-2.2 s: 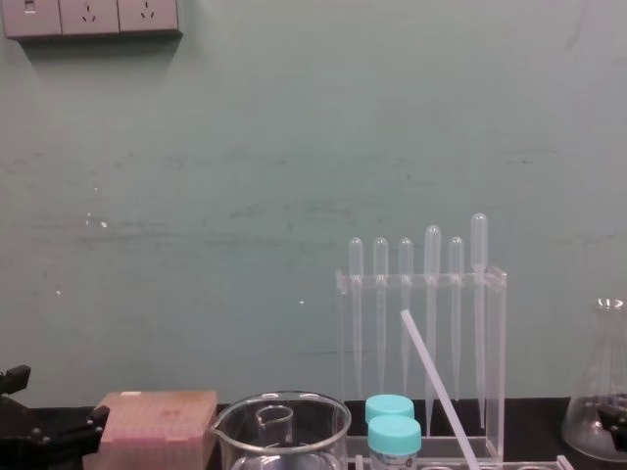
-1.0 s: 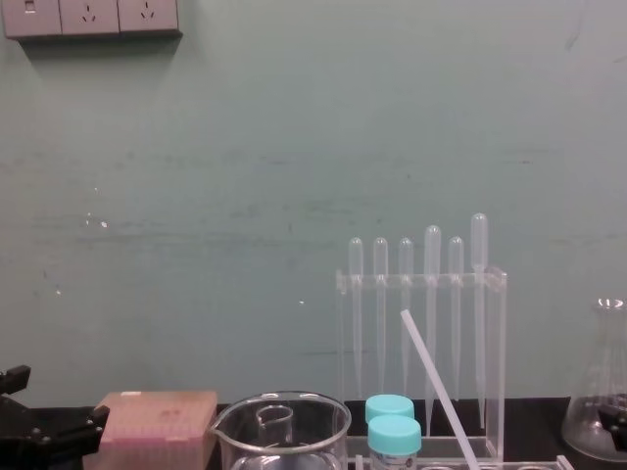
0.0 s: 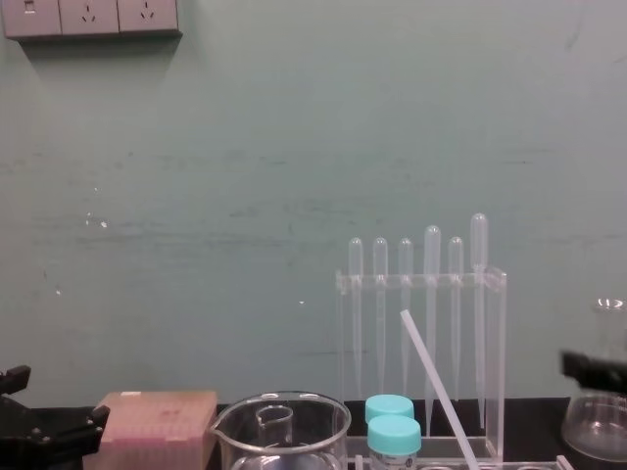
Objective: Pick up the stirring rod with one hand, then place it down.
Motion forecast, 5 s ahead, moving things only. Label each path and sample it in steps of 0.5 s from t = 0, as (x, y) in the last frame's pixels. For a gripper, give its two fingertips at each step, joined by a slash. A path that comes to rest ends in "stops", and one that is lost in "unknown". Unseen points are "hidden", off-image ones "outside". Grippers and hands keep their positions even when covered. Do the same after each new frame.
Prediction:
white stirring rod: (462, 439) (462, 439) (462, 439) (462, 439) (462, 439) (463, 438) (474, 408) (488, 370) (499, 227) (506, 146) (505, 142)
right black gripper: (564, 363)/(625, 342) (469, 368)/(526, 347) (391, 373)/(442, 353) (382, 379)/(430, 359) (387, 376)/(427, 361) (403, 372)/(417, 366) (427, 337)/(436, 332) (452, 294)/(462, 288) (471, 152)/(479, 149) (480, 68)/(487, 69) (477, 63)/(484, 65)

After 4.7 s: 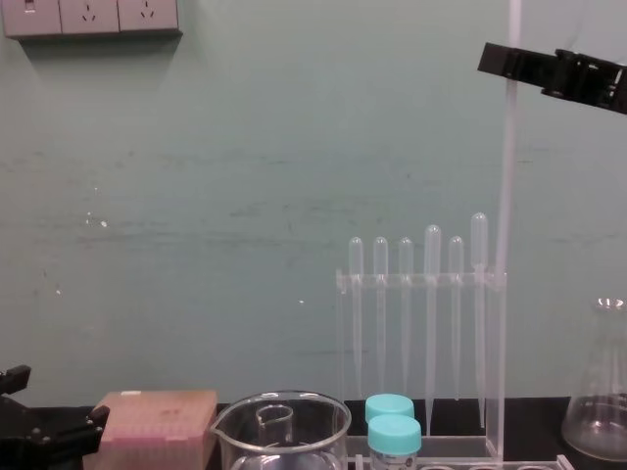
white stirring rod: (507, 138) (504, 145) (504, 149) (504, 155) (504, 160) (500, 165) (496, 169) (492, 228) (485, 291) (475, 342) (464, 387)
right black gripper: (481, 57)/(488, 59) (475, 68)/(482, 69) (475, 72)/(482, 73) (474, 77)/(481, 78) (473, 83)/(480, 84) (468, 90)/(475, 91) (466, 94)/(473, 95) (456, 153)/(464, 151) (446, 216)/(455, 212) (437, 265)/(448, 259) (425, 312)/(436, 306)

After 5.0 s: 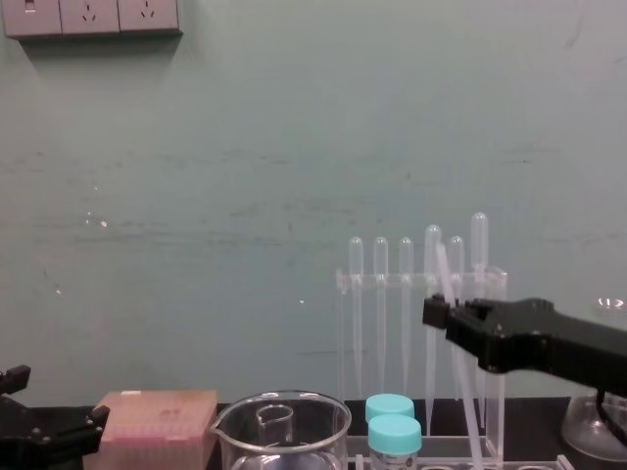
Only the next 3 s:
white stirring rod: (464, 387) (466, 424) (464, 429) (463, 434) (462, 439) stops
right black gripper: (425, 312)/(436, 306) (424, 352)/(435, 345) (422, 355)/(433, 349) (412, 358)/(441, 341) (401, 361)/(450, 333) (484, 388)/(522, 354) (591, 420)/(609, 384)

